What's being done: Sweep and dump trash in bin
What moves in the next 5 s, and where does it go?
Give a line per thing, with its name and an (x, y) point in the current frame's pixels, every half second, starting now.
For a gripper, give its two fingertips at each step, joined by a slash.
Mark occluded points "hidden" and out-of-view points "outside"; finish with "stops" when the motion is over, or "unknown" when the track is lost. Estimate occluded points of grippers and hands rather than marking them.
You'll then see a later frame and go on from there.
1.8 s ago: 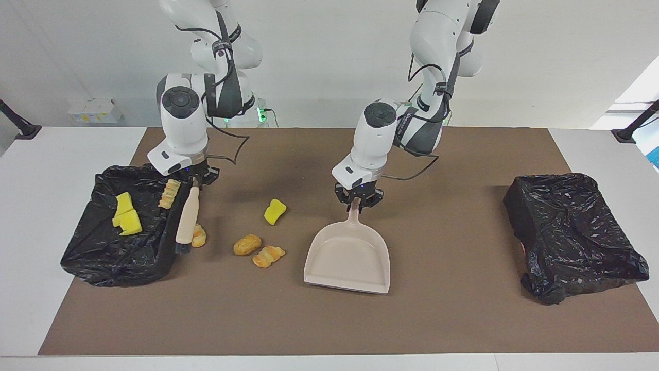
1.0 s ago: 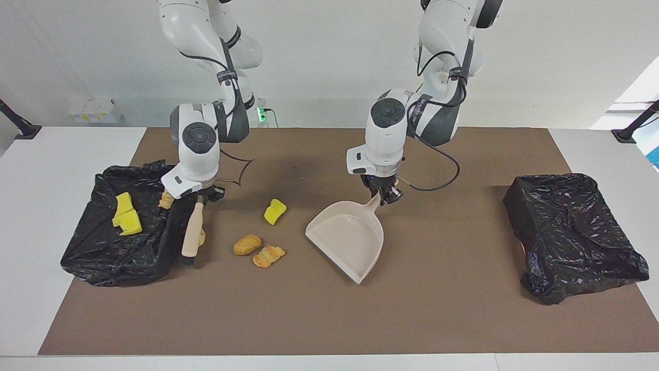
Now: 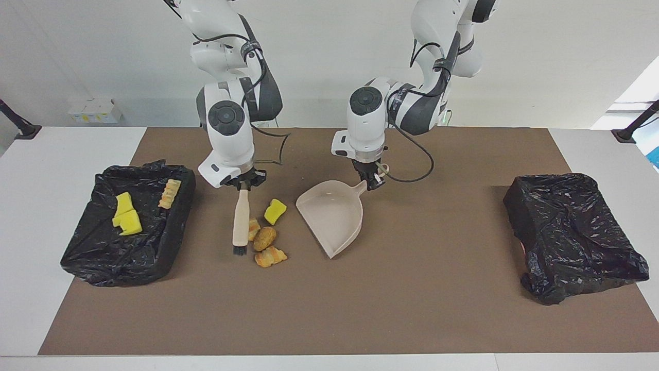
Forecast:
beige hand brush: (241, 220) (224, 221) (255, 219) (288, 212) (308, 194) (277, 200) (266, 225) (272, 243) (294, 219) (318, 194) (313, 192)
beige dustpan: (333, 214) (332, 212) (333, 209) (334, 207) (334, 205) (334, 205) (339, 207) (344, 209) stops
yellow sponge piece: (275, 211) (275, 211) (284, 204) (295, 194) (312, 182) (300, 196) (302, 198) (306, 199) (310, 197) (324, 191) (327, 191)
oval golden bread roll: (265, 238) (265, 238) (286, 232) (310, 221) (337, 200) (337, 201) (341, 202) (346, 204) (347, 204) (351, 205) (354, 207)
small striped pastry: (251, 229) (250, 228) (271, 221) (296, 211) (323, 192) (323, 192) (327, 193) (331, 194) (332, 195) (339, 194) (346, 195)
striped croissant piece: (271, 257) (271, 257) (286, 258) (298, 260) (298, 260) (298, 260) (298, 260) (299, 260) (311, 241) (317, 231) (316, 231)
robot's right gripper: (240, 189)/(249, 189) (215, 192)/(223, 190) (230, 203)/(237, 201) (272, 190)/(279, 187) (294, 169)/(301, 165) (259, 174)/(267, 171) (239, 201)/(247, 198) (249, 220)/(256, 216) (274, 199)/(281, 195) (297, 169)/(303, 165) (296, 166)/(302, 162)

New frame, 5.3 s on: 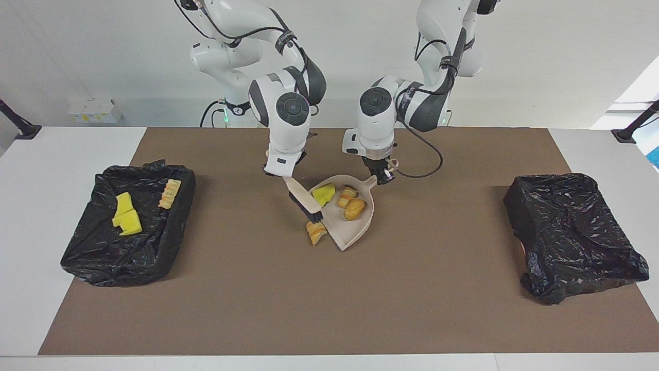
beige hand brush: (301, 196) (286, 225) (309, 217) (320, 199) (298, 197) (277, 194) (307, 177) (340, 165) (344, 161) stops
beige dustpan: (345, 209) (341, 209) (341, 208) (342, 207) (343, 205) (358, 205) (399, 201) (458, 186) (510, 183) (564, 186) (603, 190)
yellow sponge piece: (323, 194) (320, 194) (322, 192) (329, 188) (329, 187) (347, 186) (388, 181) (443, 165) (491, 162) (538, 165) (576, 170)
oval golden bread roll: (354, 208) (351, 208) (352, 207) (353, 205) (353, 204) (368, 206) (409, 205) (468, 190) (522, 185) (580, 186) (619, 191)
small striped pastry: (347, 196) (343, 196) (343, 195) (344, 193) (346, 192) (361, 193) (403, 191) (460, 176) (510, 172) (562, 173) (600, 177)
striped croissant piece: (316, 232) (313, 231) (320, 221) (331, 207) (330, 207) (345, 207) (383, 202) (439, 186) (489, 184) (544, 187) (584, 195)
robot's left gripper: (374, 177)/(380, 183) (371, 177)/(376, 183) (371, 177)/(376, 183) (371, 175)/(377, 181) (373, 176)/(378, 183) (390, 183)/(395, 190) (434, 185)/(438, 194) (504, 167)/(508, 175) (562, 158)/(568, 167) (613, 153)/(623, 161) (657, 156)/outside
robot's right gripper: (279, 175)/(286, 171) (264, 203)/(271, 199) (289, 199)/(295, 195) (303, 175)/(309, 171) (278, 174)/(285, 171) (260, 168)/(268, 166) (296, 151)/(304, 150) (332, 141)/(339, 140) (339, 142)/(345, 142) (326, 153)/(351, 151) (291, 170)/(321, 163)

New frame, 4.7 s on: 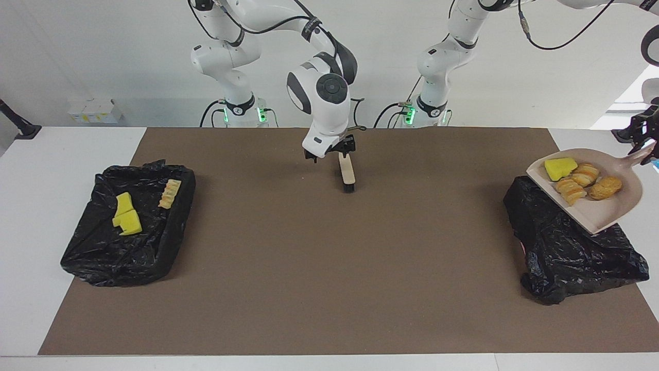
beige dustpan: (588, 188) (612, 191) (626, 191) (635, 191) (641, 195) (642, 199) (638, 206) (636, 211) (633, 209) (631, 208) (620, 204)
yellow sponge piece: (560, 168) (585, 172) (583, 175) (592, 176) (601, 182) (602, 189) (598, 200) (595, 208) (590, 209) (583, 216) (584, 220)
oval golden bread roll: (604, 188) (627, 193) (581, 215) (565, 252) (564, 261) stops
small striped pastry: (584, 175) (609, 179) (590, 189) (560, 208) (553, 212) stops
striped croissant piece: (570, 191) (592, 197) (549, 205) (535, 207) stops
robot's left gripper: (633, 154)/(643, 161) outside outside outside outside outside outside outside outside outside outside
robot's right gripper: (317, 160)/(344, 156) (268, 175)/(300, 169) (181, 182)/(219, 179) (137, 153)/(174, 155) (141, 147)/(177, 149) stops

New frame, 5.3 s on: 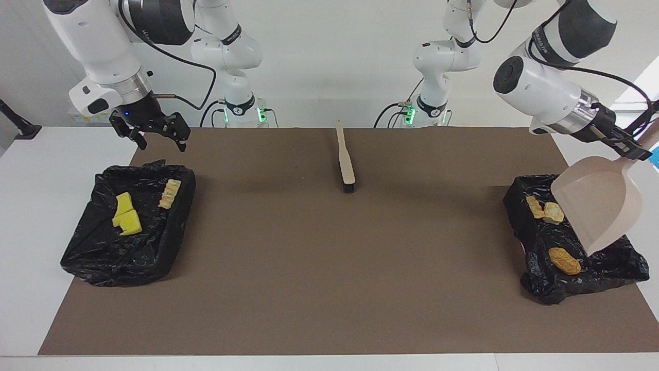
beige dustpan: (600, 199) (515, 186) (447, 186) (418, 198) (400, 212) (373, 240) (368, 249) (364, 249) (352, 249) stops
robot's left gripper: (644, 147)/(653, 155) (551, 140)/(558, 147) (470, 139)/(480, 144) (426, 152)/(437, 154) (401, 165)/(412, 166) (362, 199)/(372, 199) (358, 207)/(367, 207) (354, 208)/(364, 208) (344, 211)/(362, 211) (355, 203)/(384, 203) (407, 184)/(440, 183)

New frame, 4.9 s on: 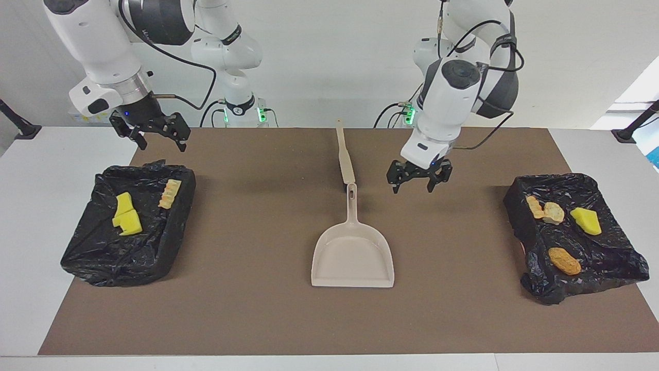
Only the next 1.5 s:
robot's left gripper: (397, 191)/(429, 190) (447, 161)/(482, 162) (498, 129)/(537, 131) (501, 126)/(540, 128)

